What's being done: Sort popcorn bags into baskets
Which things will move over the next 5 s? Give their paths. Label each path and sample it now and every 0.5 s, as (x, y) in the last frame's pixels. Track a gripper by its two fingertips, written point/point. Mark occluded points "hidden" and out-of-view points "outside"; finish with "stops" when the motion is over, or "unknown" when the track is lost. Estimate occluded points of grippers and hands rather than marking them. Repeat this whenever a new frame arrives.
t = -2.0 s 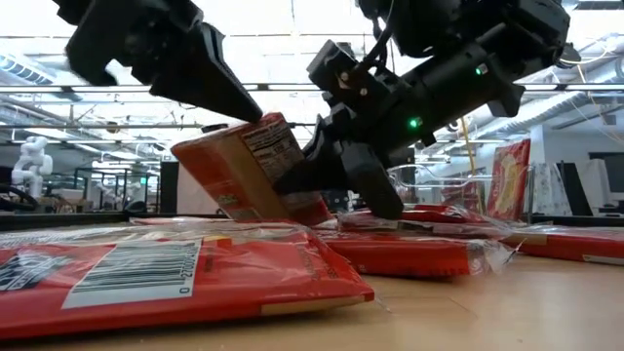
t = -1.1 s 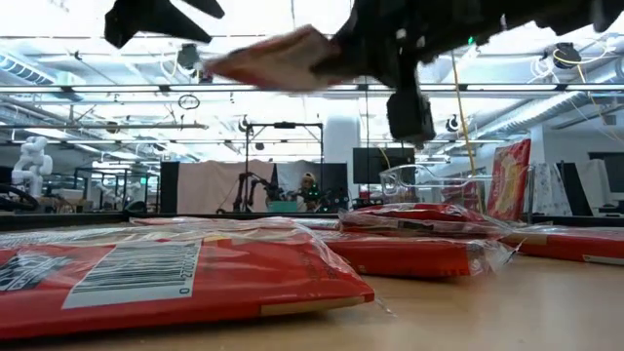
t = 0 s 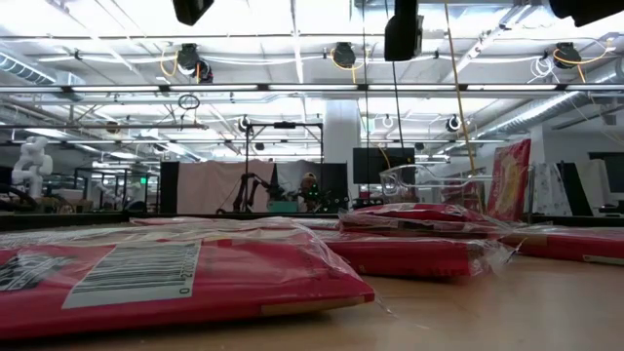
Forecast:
red popcorn bag: hidden hidden (237, 43) (267, 68) (323, 37) (366, 29) (389, 37) (411, 62) (414, 81) (414, 77) (414, 73)
robot's left gripper: outside outside (230, 51)/(230, 47) (263, 49)/(261, 44) (321, 26)/(317, 20) (366, 3)/outside (379, 25)/(374, 16) (390, 66)/(387, 60) (390, 79)/(388, 73) (391, 98)/(390, 91) (367, 92)/(377, 63)
robot's right gripper: outside outside outside outside outside outside outside outside (447, 1)/(442, 39) (429, 49)/(428, 55) (438, 62)/(438, 62)

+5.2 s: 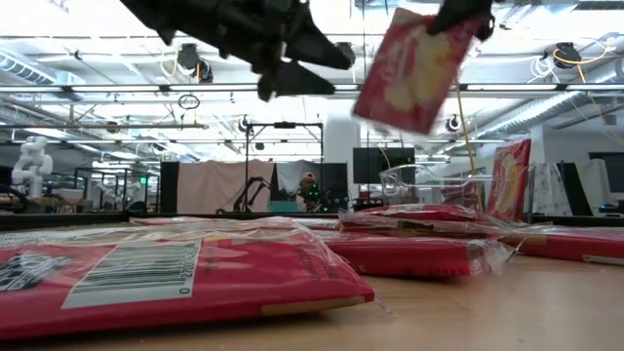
red popcorn bag: (414, 71) (437, 95) (459, 118) (471, 143) (480, 162) (483, 170) (488, 176) (494, 179) (499, 181) (502, 181) (505, 181)
robot's left gripper: (334, 91)/(346, 67) (318, 102)/(329, 87) (325, 94)/(332, 77) stops
robot's right gripper: (430, 29)/(430, 30) (455, 55)/(456, 55) (460, 94)/(461, 94) (468, 120)/(469, 120) (476, 137)/(477, 137) (480, 145)/(481, 145) (483, 146)/(485, 145) (489, 147)/(490, 147) (492, 157)/(501, 154) (495, 142)/(509, 135) (487, 118)/(502, 114)

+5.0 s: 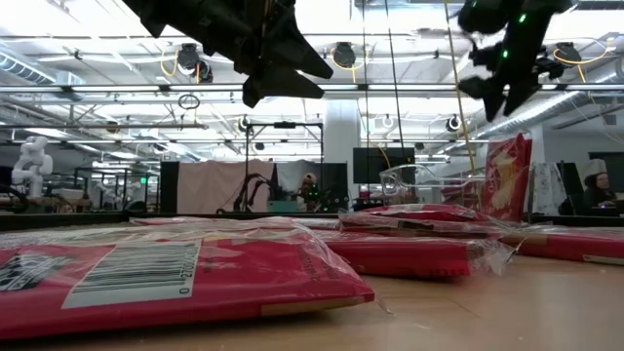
red popcorn bag: (300, 225) (300, 225) (300, 225) (300, 225) (300, 225) (300, 225) (320, 215) (310, 175) (324, 169) (327, 161) (330, 144)
robot's left gripper: (324, 95)/(331, 77) (284, 142)/(291, 135) (263, 154)/(271, 154) (255, 179)/(267, 193) (258, 203)/(261, 212) (256, 237)/(254, 243) (278, 207)/(278, 207) (293, 128)/(293, 128) (291, 120)/(291, 120) (294, 110)/(294, 110) (311, 76)/(311, 75)
robot's right gripper: (487, 118)/(502, 114) (441, 34)/(443, 54) (479, 48)/(462, 69) (488, 88)/(470, 105) (524, 106)/(496, 129) (509, 83)/(486, 111) (437, 50)/(434, 70) (371, 50)/(376, 52) (351, 77)/(358, 80) (333, 133)/(343, 123) (336, 144)/(339, 140)

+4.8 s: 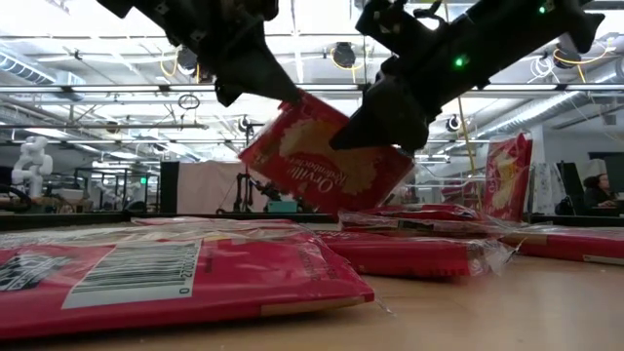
red popcorn bag: (327, 156) (335, 127) (369, 42) hidden hidden hidden hidden hidden hidden hidden (279, 52)
robot's left gripper: (299, 96)/(299, 95) (309, 47)/(313, 37) (268, 3)/outside outside outside outside outside outside outside (236, 91)/(234, 87) (223, 80)/(220, 76)
robot's right gripper: (334, 145)/(342, 136) (340, 115)/(341, 115) (369, 30)/(370, 31) outside outside outside outside outside outside outside/(394, 12) outside/(345, 25)

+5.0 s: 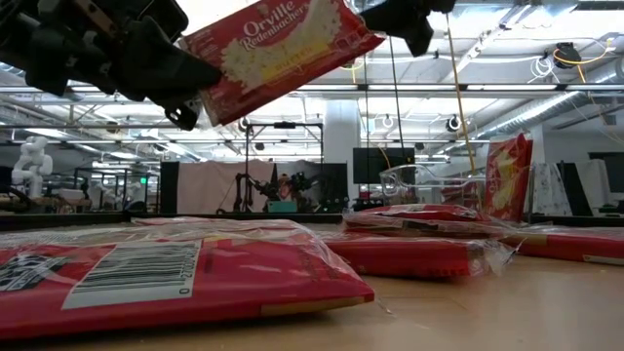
red popcorn bag: (279, 52) (280, 56) (285, 57) (331, 74) (378, 91) (424, 108) (443, 132) (460, 155) (476, 164) (484, 171) (484, 173)
robot's left gripper: (223, 80)/(220, 76) (222, 81)/(219, 77) (232, 82)/(229, 77) (248, 102)/(248, 82) (250, 107)/(253, 90) stops
robot's right gripper: outside/(345, 25) (338, 11)/(340, 42) (336, 22)/(336, 25) (373, 41)/(373, 41) (408, 57)/(408, 57) (421, 77)/(421, 77) (440, 110)/(440, 110) (453, 121)/(453, 121) (475, 126)/(475, 126) (478, 132)/(478, 132) (475, 136)/(475, 136)

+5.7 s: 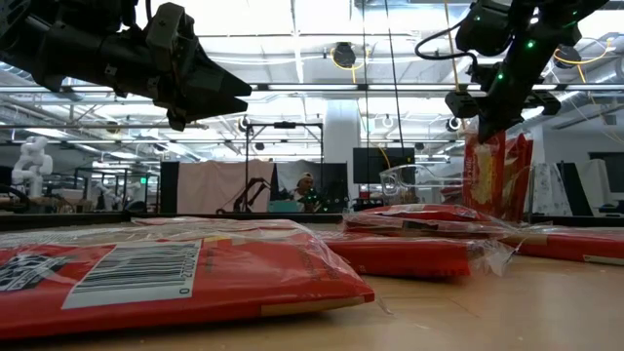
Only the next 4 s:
robot's left gripper: (250, 106)/(253, 92) (250, 106)/(253, 92) (250, 106)/(253, 92) (250, 106)/(253, 92) (250, 106)/(253, 92) (251, 117)/(257, 104) (258, 126)/(268, 114) (230, 156)/(240, 154) (205, 197)/(208, 214)
robot's right gripper: (480, 140)/(480, 140) (484, 138)/(484, 138) (484, 138)/(489, 138) (485, 130)/(492, 129) (486, 120)/(493, 118) (419, 94)/(423, 96) (401, 57)/(402, 62) (405, 38)/(405, 43) (412, 48)/(411, 52)

